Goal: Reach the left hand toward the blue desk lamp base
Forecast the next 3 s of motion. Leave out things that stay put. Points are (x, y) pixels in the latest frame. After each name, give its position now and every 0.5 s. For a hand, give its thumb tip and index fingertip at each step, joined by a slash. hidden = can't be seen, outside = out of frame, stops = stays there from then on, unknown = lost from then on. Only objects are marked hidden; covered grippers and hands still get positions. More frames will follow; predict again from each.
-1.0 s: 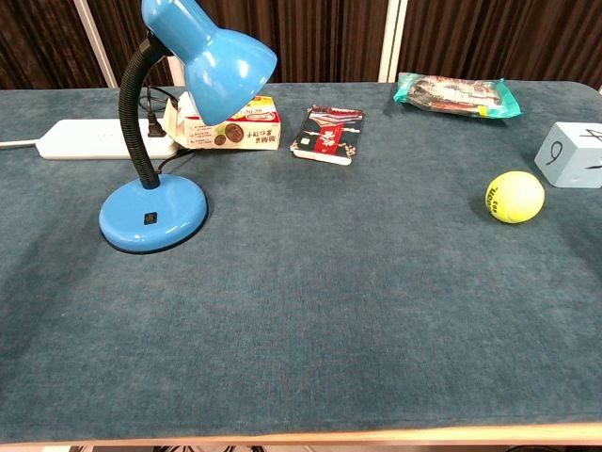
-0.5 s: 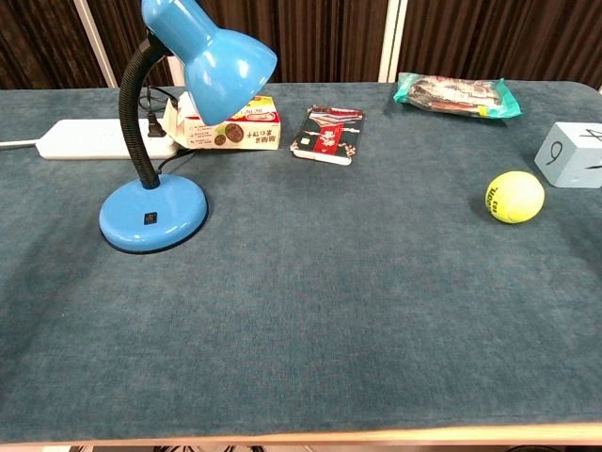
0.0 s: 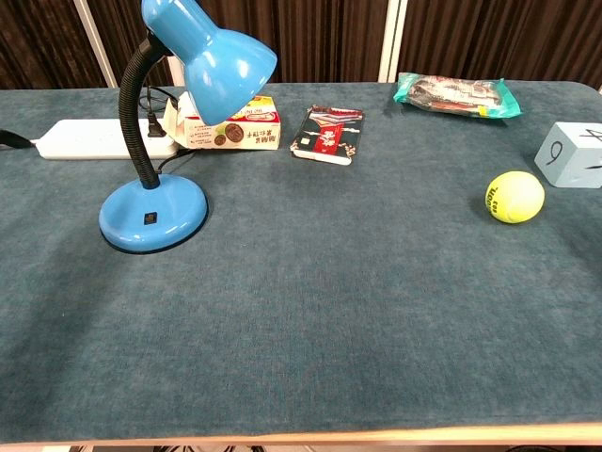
left robot hand: (0, 240)/(34, 145) (93, 266)/(142, 220) (110, 255)/(152, 218) (112, 262)/(153, 219) (108, 272)/(152, 222) (92, 255)/(132, 194) (25, 208)/(64, 86)

